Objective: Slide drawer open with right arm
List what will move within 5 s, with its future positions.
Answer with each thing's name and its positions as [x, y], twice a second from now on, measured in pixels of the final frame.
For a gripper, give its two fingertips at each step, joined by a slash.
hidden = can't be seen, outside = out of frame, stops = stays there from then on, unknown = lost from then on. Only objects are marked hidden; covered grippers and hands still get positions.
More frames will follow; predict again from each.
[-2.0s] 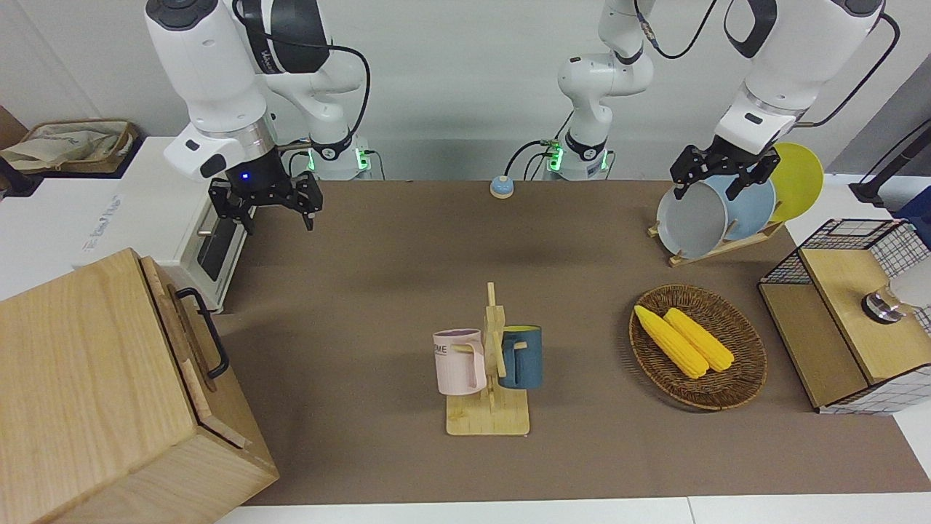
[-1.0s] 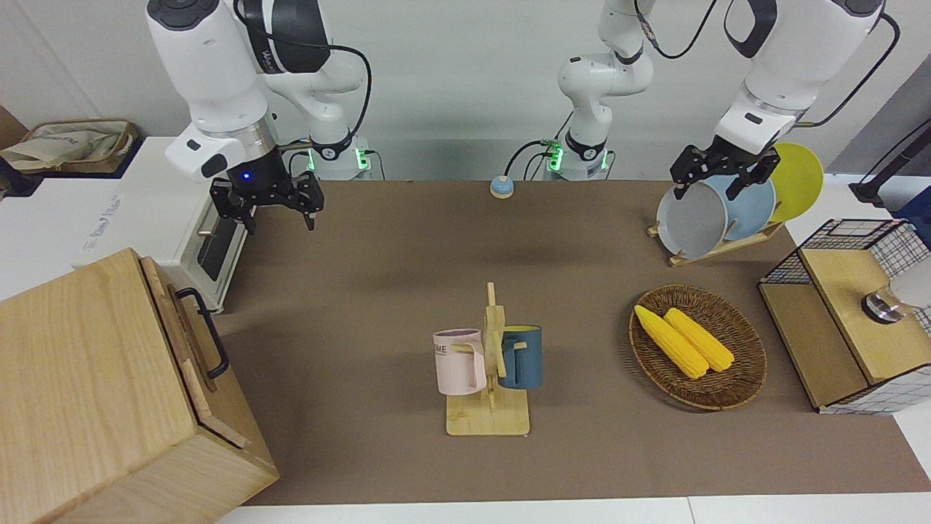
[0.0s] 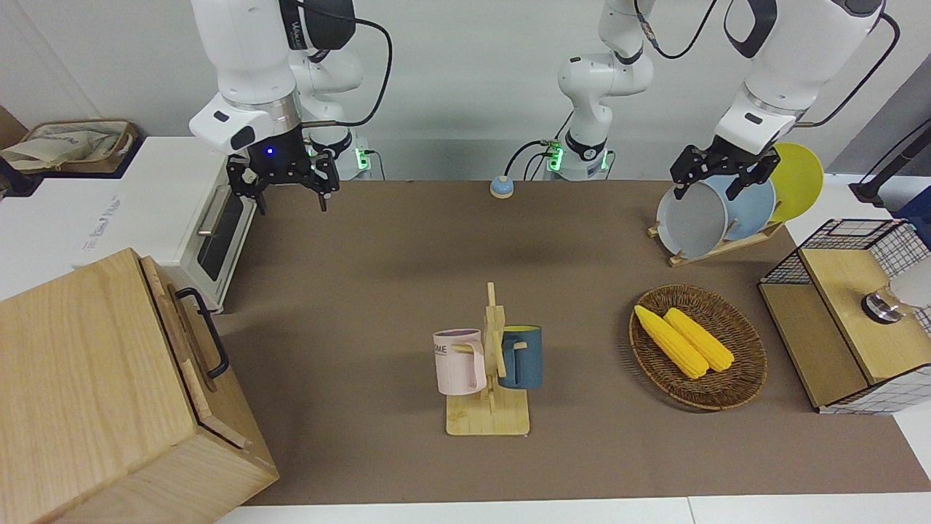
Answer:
robot's right gripper: [267, 212]/[323, 208] [295, 195]/[350, 202] [302, 195]/[352, 211] [280, 212]/[325, 234] [267, 245]/[306, 268] [240, 282]/[273, 303] [214, 304]/[242, 323] [192, 310]/[220, 331] [189, 318]/[214, 337] [195, 331]/[201, 335] [198, 330]/[204, 334]

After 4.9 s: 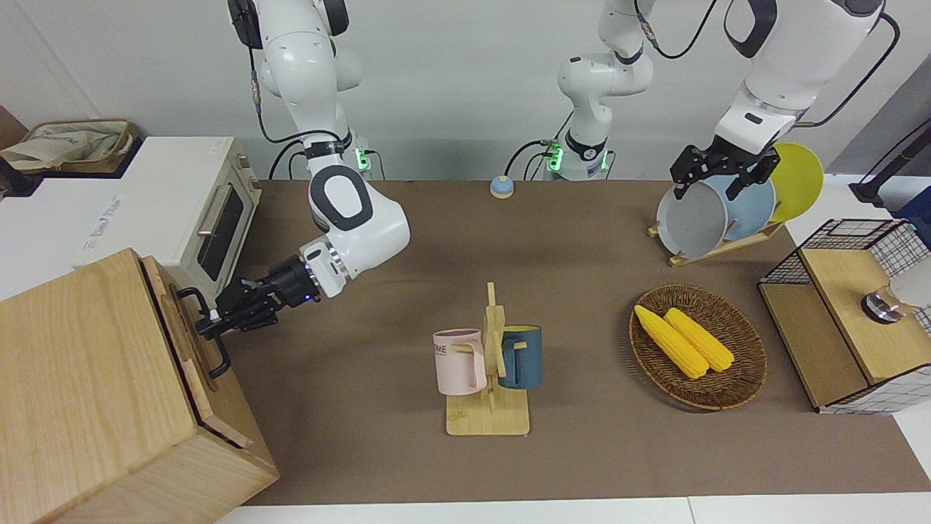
wooden drawer with black handle: [116, 392] [133, 382] [166, 365] [206, 344] [241, 326] [260, 316] stops
small green box: hidden hidden [211, 325] [243, 309] [279, 291] [299, 281] stops
robot's right gripper: [197, 331]/[203, 335] [214, 322]/[219, 327] [248, 305]/[252, 310] [290, 284]/[294, 289] [329, 265]/[332, 270] [347, 256]/[350, 261] [351, 254]/[354, 259] [353, 246]/[361, 264] [360, 241]/[371, 266] [377, 234]/[400, 257] [385, 227]/[424, 243]

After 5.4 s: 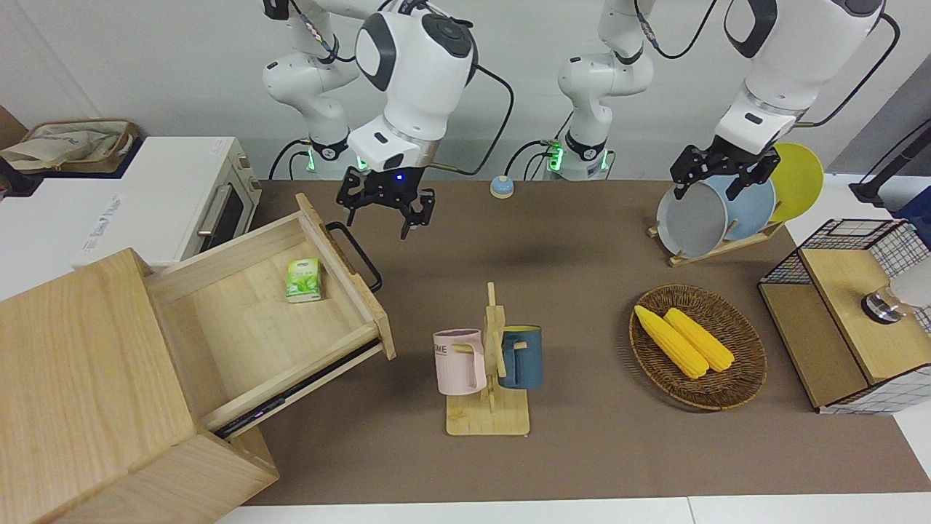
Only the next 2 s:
robot's right gripper: [353, 223]/[403, 236] [301, 220]/[355, 223] [252, 227]/[308, 221] [230, 230]/[285, 224] [209, 239]/[265, 235]

